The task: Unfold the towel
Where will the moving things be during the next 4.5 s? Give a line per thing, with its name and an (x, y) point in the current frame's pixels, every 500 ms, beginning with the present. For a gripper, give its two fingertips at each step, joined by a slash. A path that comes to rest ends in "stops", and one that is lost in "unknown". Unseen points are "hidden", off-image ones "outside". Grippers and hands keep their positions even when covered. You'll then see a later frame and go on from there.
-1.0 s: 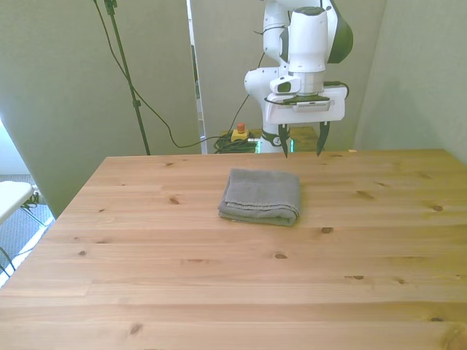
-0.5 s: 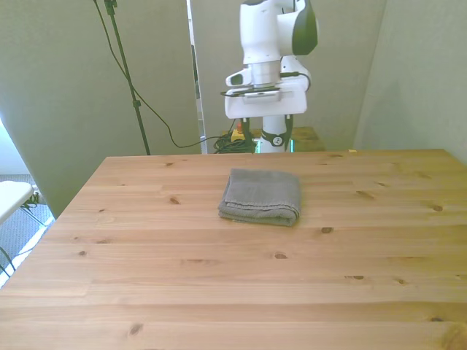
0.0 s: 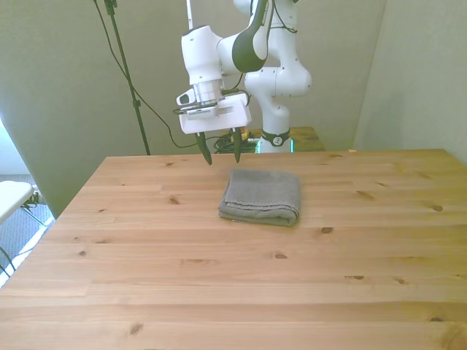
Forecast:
gray towel: (260, 197) (260, 197) (260, 197) (260, 197) (261, 197) (262, 196) (272, 197) (295, 200) (310, 203) (313, 207)
gripper: (211, 162)/(236, 160) (217, 181)/(242, 177) (225, 180)/(250, 172) (227, 178)/(250, 170) (233, 176)/(245, 172) (238, 173)/(242, 171) (272, 158)/(276, 156) (352, 155)/(352, 155) (374, 166)/(374, 166) (365, 182)/(376, 173)

